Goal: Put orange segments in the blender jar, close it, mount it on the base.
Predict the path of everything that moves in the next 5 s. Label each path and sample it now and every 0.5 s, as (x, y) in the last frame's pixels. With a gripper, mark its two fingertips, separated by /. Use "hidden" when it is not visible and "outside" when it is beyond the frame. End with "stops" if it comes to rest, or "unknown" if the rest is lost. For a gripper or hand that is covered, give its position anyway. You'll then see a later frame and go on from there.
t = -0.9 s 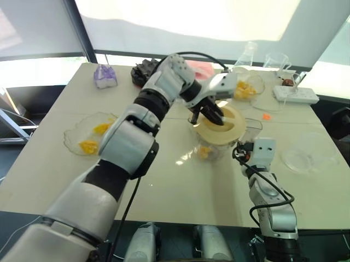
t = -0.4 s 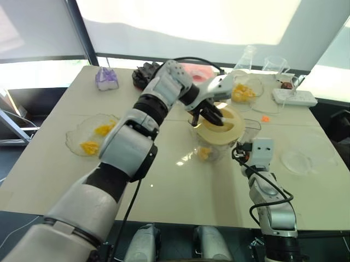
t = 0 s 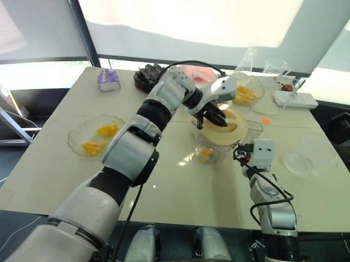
clear blender jar with orange segments: (217, 140) (217, 141) (215, 139) (215, 137) (220, 136) (229, 103) (238, 71) (234, 59) (227, 64) (219, 68) (220, 69)
cream blender lid: (222, 126) (222, 127) (220, 124) (220, 121) (225, 120) (238, 79) (251, 38) (246, 22) (236, 31) (226, 40) (227, 41)
left gripper: (226, 126)/(226, 117) (227, 126)/(226, 118) (224, 125)/(225, 111) (247, 96)/(247, 79) (183, 103)/(176, 91) (179, 109)/(171, 98) (176, 116)/(166, 105) (169, 119)/(159, 108) (162, 120)/(152, 110) (154, 122)/(144, 111) (156, 122)/(146, 112)
right gripper: (242, 140)/(249, 138) (242, 142)/(248, 140) (240, 140)/(247, 138) (240, 138)/(247, 135) (244, 137)/(251, 135) (253, 108)/(258, 105) (261, 79)/(266, 75) (255, 67)/(260, 63) (247, 71)/(252, 67) (240, 75)/(244, 71) (241, 77)/(246, 73)

